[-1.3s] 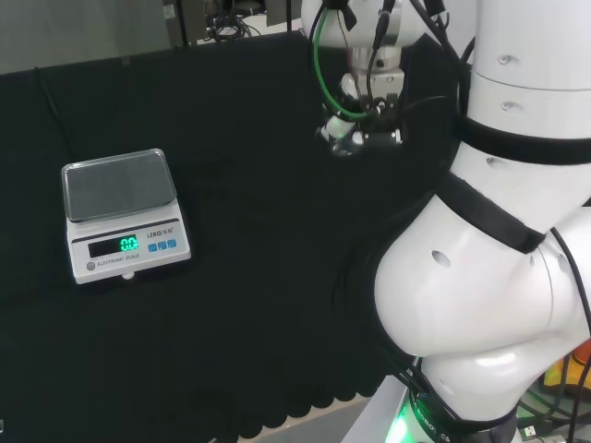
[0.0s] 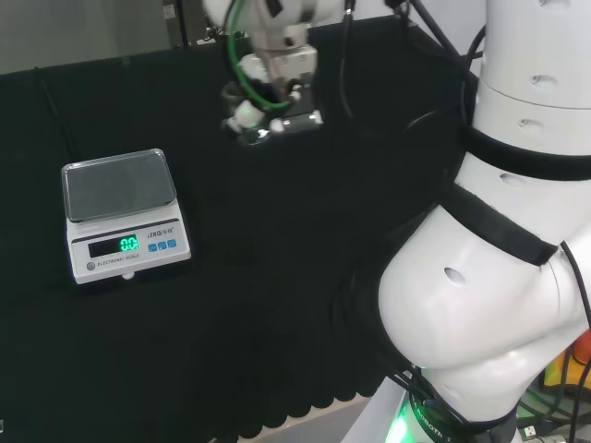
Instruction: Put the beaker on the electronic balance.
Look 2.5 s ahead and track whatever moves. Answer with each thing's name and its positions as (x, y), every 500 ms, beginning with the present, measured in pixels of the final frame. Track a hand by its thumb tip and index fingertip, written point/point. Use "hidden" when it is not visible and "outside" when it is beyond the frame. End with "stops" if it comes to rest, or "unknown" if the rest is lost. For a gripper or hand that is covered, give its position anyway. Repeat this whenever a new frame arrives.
clear glass beaker: (246, 113) (202, 133) (158, 152) (114, 171) (116, 168) (119, 166)
five-fingered robot hand: (227, 128)/(265, 113) (183, 146)/(224, 131) (140, 165)/(183, 149) (96, 183)/(141, 166) (96, 181)/(147, 163) (95, 180)/(153, 161)

